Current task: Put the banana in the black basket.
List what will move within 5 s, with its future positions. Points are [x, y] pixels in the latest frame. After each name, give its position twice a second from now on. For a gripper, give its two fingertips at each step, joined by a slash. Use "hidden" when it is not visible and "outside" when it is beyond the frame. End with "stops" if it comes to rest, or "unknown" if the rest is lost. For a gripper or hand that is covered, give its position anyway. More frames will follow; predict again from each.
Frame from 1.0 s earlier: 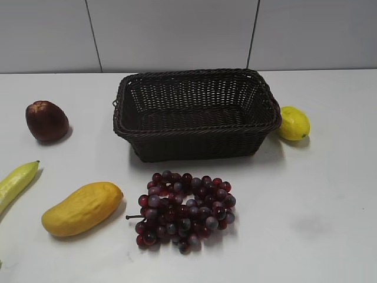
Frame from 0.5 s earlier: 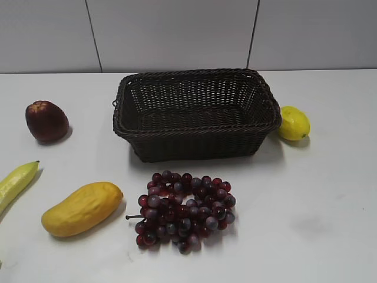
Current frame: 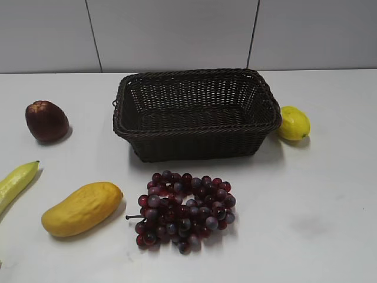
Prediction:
yellow banana: [12, 188] [12, 188] [12, 188] [12, 188] [12, 189] [12, 190] hidden hidden hidden hidden [184, 79]
robot's left gripper: outside outside outside outside/[5, 201] outside/[11, 216] outside/[3, 229] outside outside outside/[91, 12] [172, 25]/[173, 49] [185, 71]/[188, 91]

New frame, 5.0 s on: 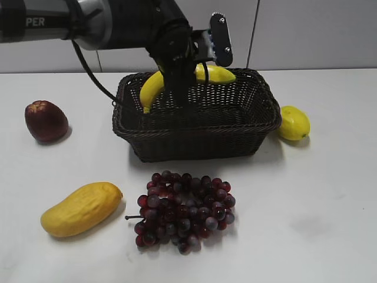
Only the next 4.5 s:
yellow banana: [184, 79] [185, 116] stops
robot's left gripper: [185, 71]/[188, 91] [181, 53]/[185, 89] [81, 16]/[104, 41] [27, 36]/[56, 37] outside outside outside outside outside outside

